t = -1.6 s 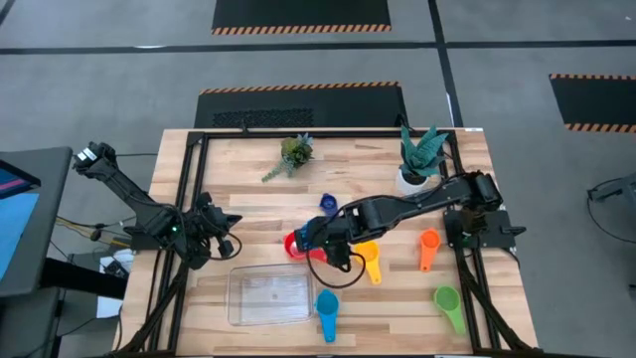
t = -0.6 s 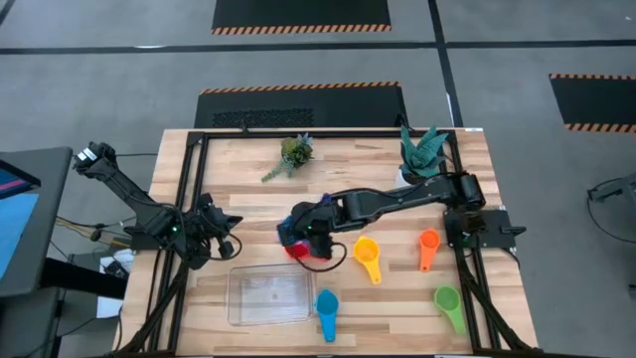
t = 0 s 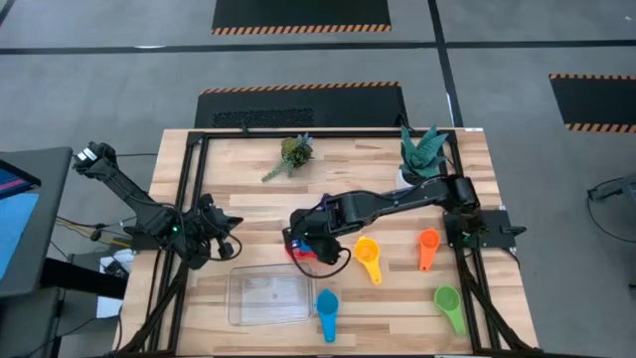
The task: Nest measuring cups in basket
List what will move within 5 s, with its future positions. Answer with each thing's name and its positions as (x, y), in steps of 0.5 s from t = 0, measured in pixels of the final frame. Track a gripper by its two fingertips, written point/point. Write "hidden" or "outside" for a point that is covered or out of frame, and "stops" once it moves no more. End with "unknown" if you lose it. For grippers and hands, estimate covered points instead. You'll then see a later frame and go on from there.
robot's left gripper: (243, 219)/(243, 219) (243, 221)/(243, 221) (243, 221)/(243, 221) (243, 221)/(243, 221) (243, 221)/(243, 221) (243, 221)/(243, 221) (243, 219)/(243, 219) (245, 199)/(245, 199) (272, 187)/(272, 187) (301, 196)/(301, 196) (304, 196)/(304, 196)
robot's right gripper: (301, 238)/(301, 238) (298, 240)/(297, 240) (294, 237)/(292, 237) (295, 236)/(290, 237) (308, 202)/(302, 199) (374, 208)/(374, 201) (396, 233)/(396, 227) (370, 239)/(370, 233) (370, 237)/(370, 231) (373, 238)/(374, 232) (369, 243)/(370, 238)

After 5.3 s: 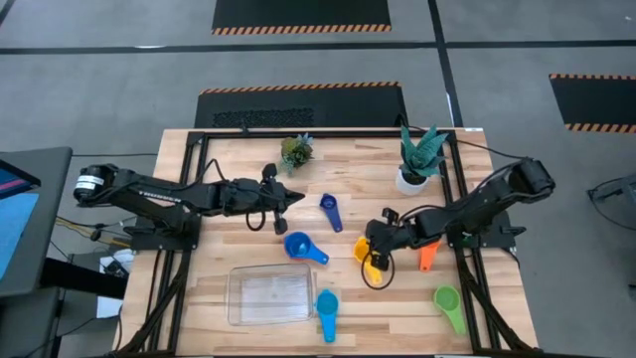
yellow measuring cup: (368, 259) (351, 239) (329, 230) (311, 236) (305, 243) stops
robot's left gripper: (304, 196)/(304, 196) (300, 199)/(300, 199) (262, 206)/(262, 206) (246, 214)/(246, 214) stops
robot's right gripper: (365, 244)/(367, 239) (346, 232)/(346, 232) (318, 213)/(318, 213) (298, 227)/(297, 227) (293, 235)/(292, 234) (291, 236)/(290, 234) (289, 236)/(288, 234) (291, 237)/(290, 233) (297, 230)/(295, 225) (367, 231)/(367, 226) (369, 257)/(367, 252)

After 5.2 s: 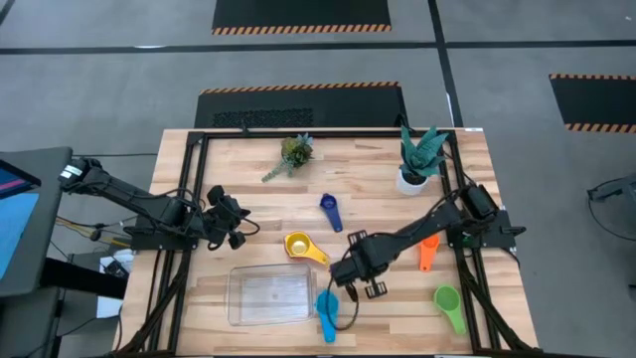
teal measuring cup: (327, 313) (327, 313) (327, 313) (328, 313) (331, 311) (338, 294) (348, 268) (352, 258) stops
robot's right gripper: (365, 268)/(363, 262) (342, 284)/(342, 283) (330, 302)/(330, 302) (329, 309)/(329, 309) (332, 303)/(332, 303) (342, 286)/(341, 285) (346, 253)/(346, 253) (349, 244)/(349, 244) (369, 239)/(369, 238) (349, 220)/(349, 219) (326, 198)/(326, 197)

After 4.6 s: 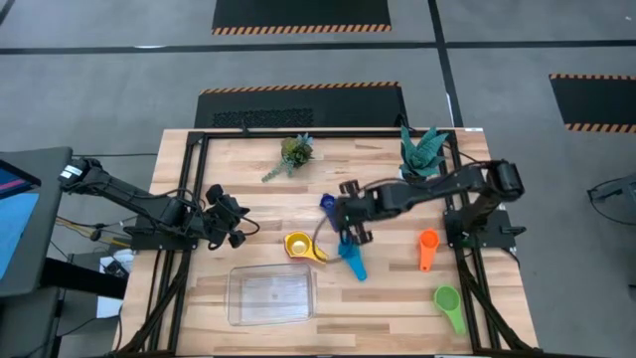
orange measuring cup: (428, 249) (428, 249) (428, 249) (428, 249) (428, 249) (428, 249) (428, 249) (428, 249) (428, 249) (424, 248) (413, 244)
robot's right gripper: (342, 216)/(342, 215) (323, 200)/(323, 199) (322, 202)/(322, 202) (325, 205)/(325, 204) (322, 219)/(322, 218) (320, 218)/(320, 218) (355, 209)/(355, 208) (399, 200)/(399, 199) (424, 227)/(425, 227) (422, 238)/(422, 238) (394, 235)/(394, 235)

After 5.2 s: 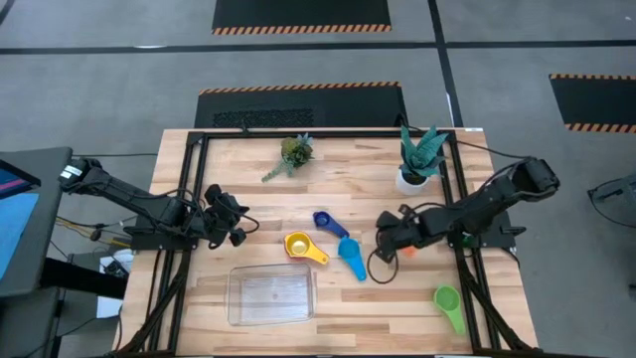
orange measuring cup: (400, 240) (363, 227) stops
green measuring cup: (450, 307) (450, 307) (450, 307) (450, 307) (450, 307) (450, 307) (450, 307) (420, 289) (402, 277) (397, 271) (393, 266)
robot's right gripper: (380, 233)/(380, 233) (353, 223)/(353, 223) (365, 231)/(365, 230) (413, 265)/(413, 264) (439, 285)/(439, 285) (447, 302)/(447, 302) (443, 298)/(443, 298) (407, 276)/(408, 276) (377, 257)/(378, 257) (383, 251)/(383, 251) (387, 273)/(387, 269)

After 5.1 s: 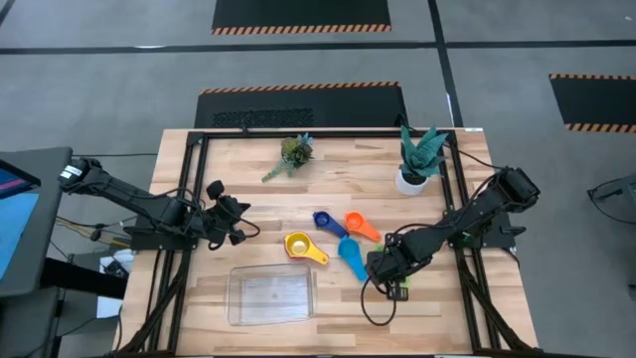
green measuring cup: (392, 265) (392, 266) (392, 266) (392, 266) (388, 263) (378, 244) (323, 220) (312, 228) (311, 236) stops
robot's right gripper: (389, 276)/(389, 272) (384, 274)/(385, 261) (379, 274)/(380, 259) (380, 275)/(381, 261) (377, 270)/(378, 263) (380, 251)/(380, 250) (314, 226)/(314, 225) (302, 239)/(301, 238) (304, 249)/(303, 249) (298, 251)/(298, 248) (297, 251)/(297, 248)

